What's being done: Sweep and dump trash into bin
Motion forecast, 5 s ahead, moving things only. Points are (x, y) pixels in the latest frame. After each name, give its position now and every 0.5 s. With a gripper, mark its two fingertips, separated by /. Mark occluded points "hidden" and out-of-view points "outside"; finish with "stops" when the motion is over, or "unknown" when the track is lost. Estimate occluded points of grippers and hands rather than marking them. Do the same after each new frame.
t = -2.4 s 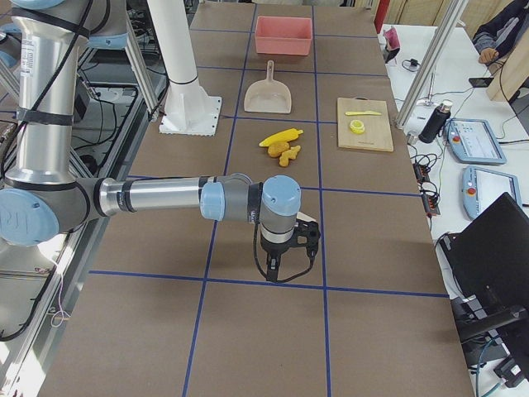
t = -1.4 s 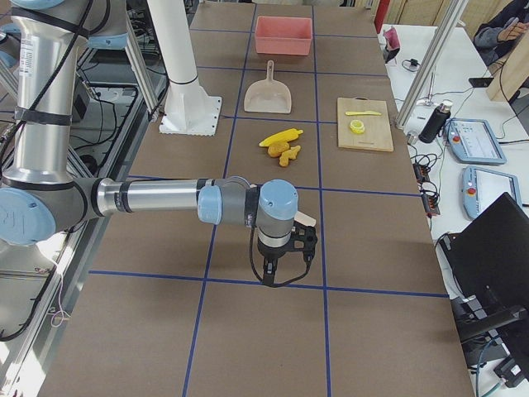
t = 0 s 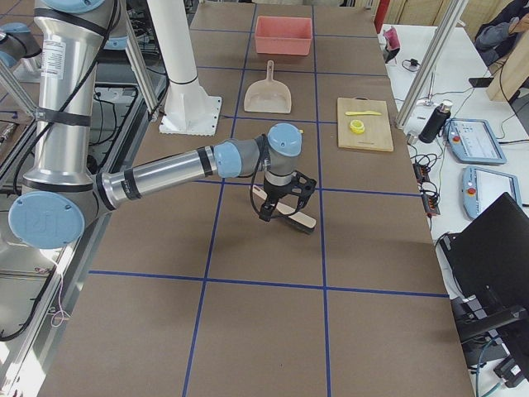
beige hand brush: (288, 212) (288, 212) (288, 212) (288, 212) (288, 211) (288, 211) (288, 210) (289, 206) (290, 200) (293, 188) (296, 174)
robot's left gripper: outside outside outside outside (291, 19)/(274, 22) (290, 49)/(273, 51) (282, 62)/(265, 62) (276, 73)/(259, 72) (277, 76)/(261, 75) (277, 77)/(261, 77) (268, 78)/(268, 78)
robot's right gripper: (279, 200)/(267, 221) (277, 184)/(264, 201) (275, 187)/(264, 202) (277, 191)/(266, 206) (277, 195)/(267, 208) (273, 199)/(266, 208) (271, 200)/(268, 204) (276, 195)/(273, 200) (272, 192)/(269, 197) (273, 189)/(271, 194) (279, 174)/(277, 180)

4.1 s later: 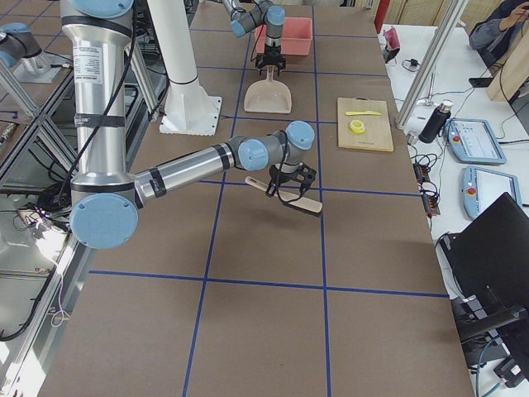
beige hand brush: (290, 199) (293, 185) (297, 171) (296, 162) (284, 166) (274, 168) (265, 170) (260, 169) (264, 156) (265, 143) (264, 129)
beige dustpan: (268, 94) (269, 93) (270, 92) (273, 94) (280, 102) (284, 107) (283, 109) stops
yellow corn cob: hidden hidden hidden hidden hidden (281, 137) (281, 137) (281, 137) (280, 135) (277, 123) (273, 110)
brown potato: hidden hidden hidden hidden hidden (279, 149) (279, 148) (279, 148) hidden hidden (287, 115)
tan ginger root: hidden hidden hidden (289, 156) (289, 156) (289, 155) (290, 154) (293, 153) (303, 147) stops
robot's left gripper: (277, 76)/(261, 76) (277, 77)/(261, 77) (268, 78)/(268, 78) (270, 74)/(270, 74) (277, 80)/(277, 80) (281, 88)/(280, 88) (279, 89)/(279, 89) stops
robot's right gripper: (271, 190)/(268, 196) (274, 189)/(271, 194) (280, 169)/(278, 176) (274, 150)/(273, 157) (258, 151)/(258, 157) (257, 169)/(257, 175) (252, 170)/(253, 176) (246, 165)/(247, 171) (250, 155)/(251, 160) (251, 141)/(252, 146) (249, 125)/(250, 131)

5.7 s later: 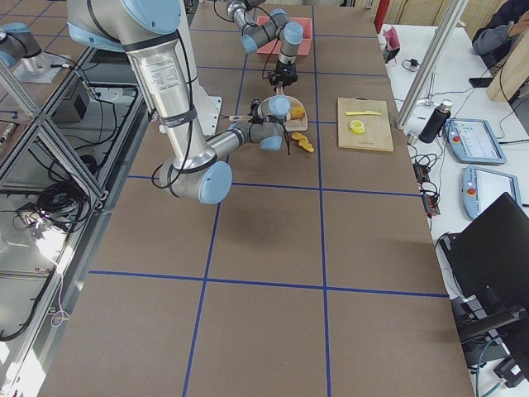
beige hand brush: (264, 120) (274, 122) (282, 129) (291, 138) (299, 147) (294, 147) (288, 146) (284, 136) (281, 126) (280, 119) (285, 117)
tan ginger root: (303, 142) (303, 142) hidden hidden hidden hidden hidden hidden hidden (307, 118) (309, 118)
robot's right gripper: (250, 115)/(250, 121) (259, 118)/(259, 123) (263, 120)/(263, 125) (271, 125)/(271, 130) (284, 140)/(284, 146) (276, 144)/(275, 150) (274, 137)/(274, 143) (273, 128)/(272, 133) (267, 119)/(266, 124) (263, 114)/(263, 119) (264, 112)/(264, 117)

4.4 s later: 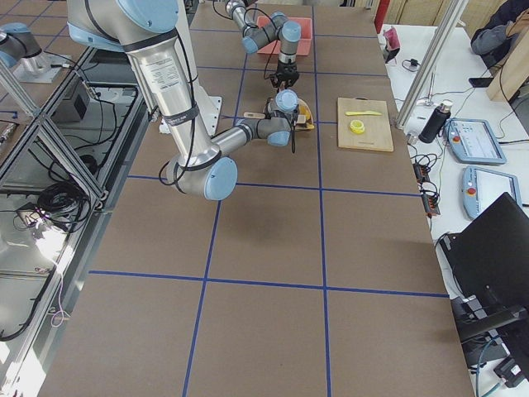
beige hand brush: (279, 119) (284, 117) (289, 116) (294, 114) (314, 136) (320, 152) (326, 167) (327, 183) (313, 200) (292, 216) (266, 232)
beige dustpan: (288, 112) (290, 111) (292, 111) (293, 110) (297, 108) (306, 90) (314, 70) (321, 50) (318, 29) hidden hidden
yellow corn cob: (283, 115) hidden hidden hidden (293, 113) (300, 94) (308, 74) (314, 53) (312, 32) hidden hidden
brown potato: (299, 109) hidden hidden hidden (311, 105) (317, 85) (324, 63) (329, 41) (324, 21) hidden hidden
tan ginger root: (307, 118) (308, 118) (310, 118) (312, 118) hidden hidden hidden (335, 47) (332, 25) hidden hidden
robot's left gripper: (281, 94)/(281, 94) (281, 94)/(281, 94) (283, 95)/(283, 95) (285, 95)/(285, 95) (289, 94)/(288, 94) (297, 83)/(296, 83) (301, 66)/(301, 66) (301, 46)/(301, 46) (295, 27)/(295, 27) (287, 12)/(287, 12) outside
robot's right gripper: (264, 115)/(264, 120) (263, 113)/(263, 118) (270, 108)/(269, 114) (290, 113)/(288, 119) (300, 134)/(299, 140) (309, 155)/(308, 161) (307, 171)/(307, 177) (313, 185)/(314, 192) (296, 202)/(297, 208) (264, 221)/(264, 227) (246, 233)/(246, 240)

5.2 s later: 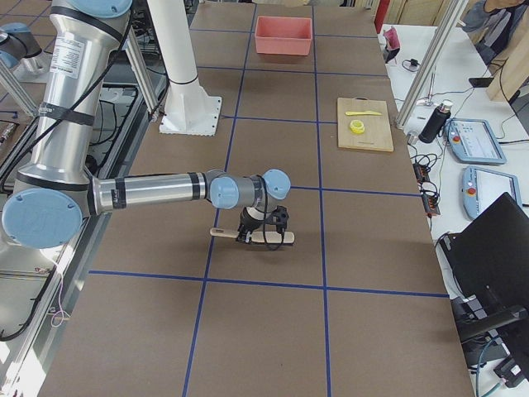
beige hand brush: (258, 237) (248, 237) (239, 237) (237, 235) stops
beige dustpan: hidden hidden (271, 2) (267, 3) (262, 5) (259, 6) (259, 7) (259, 8) (259, 8) (261, 7) (277, 6)
yellow corn cob: hidden hidden (274, 2) (269, 3) (263, 5) (262, 10) (271, 19) (279, 29) (284, 36) stops
brown potato: hidden hidden hidden hidden hidden (270, 8) (276, 19) (282, 30) (286, 37) stops
tan ginger root: hidden hidden hidden hidden hidden (277, 10) (281, 19) (285, 28) (288, 34) stops
robot's right gripper: (240, 234)/(239, 240) (225, 234)/(225, 240) (219, 233)/(219, 240) (219, 231)/(219, 237) (222, 226)/(221, 239) (225, 218)/(224, 240) (248, 218)/(245, 242) (265, 235)/(265, 261) (276, 251)/(275, 277) (292, 247)/(288, 273) (300, 241)/(295, 267)

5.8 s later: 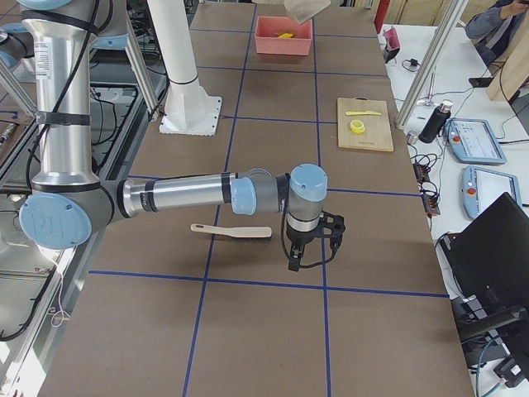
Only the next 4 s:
beige dustpan: (306, 6) (300, 32) (295, 59) (291, 79) (290, 84) stops
robot's left gripper: outside (294, 23)/(293, 23) (292, 52)/(292, 52) (289, 67)/(289, 67) (289, 71)/(289, 71) (294, 71)/(288, 70) (314, 50)/(298, 49) (325, 17)/(313, 21) outside
robot's right gripper: (299, 241)/(294, 268) (298, 244)/(293, 270) (301, 245)/(295, 271) (302, 242)/(298, 269) (286, 243)/(280, 270) (284, 245)/(278, 273) (284, 246)/(277, 273) stops

